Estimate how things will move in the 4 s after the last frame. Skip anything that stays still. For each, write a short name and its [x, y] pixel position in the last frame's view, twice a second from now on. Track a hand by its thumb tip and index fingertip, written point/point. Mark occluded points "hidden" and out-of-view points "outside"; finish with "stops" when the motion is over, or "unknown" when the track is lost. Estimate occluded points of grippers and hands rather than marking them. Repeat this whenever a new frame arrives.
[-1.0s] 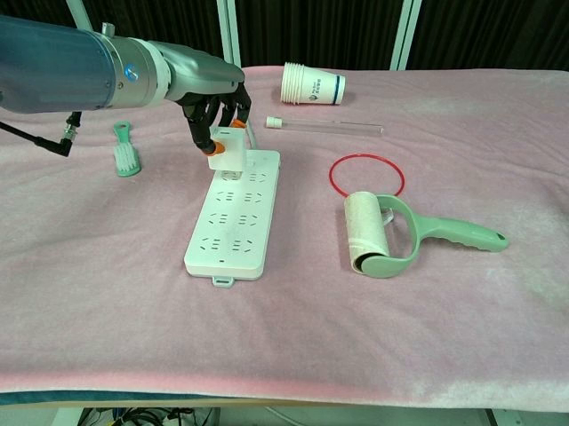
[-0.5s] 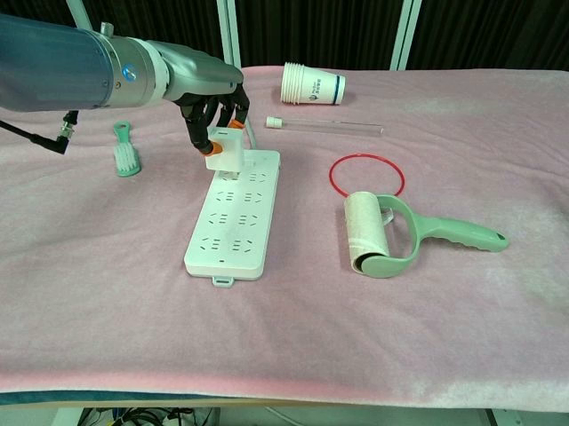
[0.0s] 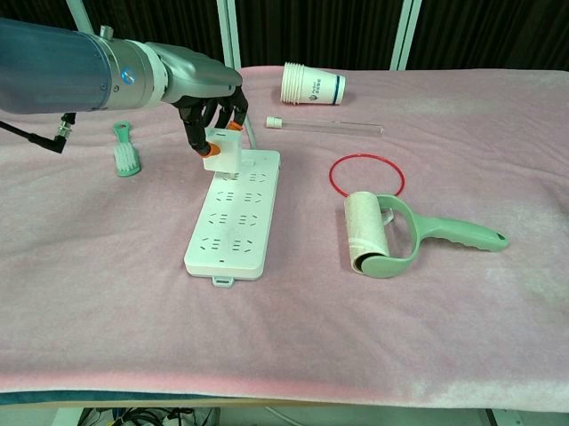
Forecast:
white charger plug: [223, 151] [222, 154] [229, 154] [234, 157] [224, 160] stops
five-fingered robot hand: [215, 151]/[233, 128] [214, 154]/[232, 130] [224, 156]/[244, 134] [231, 165]/[251, 143] [220, 170]/[242, 150] [225, 172]/[247, 152] [229, 179]/[249, 159] [219, 185]/[257, 150] [178, 142]/[224, 88]

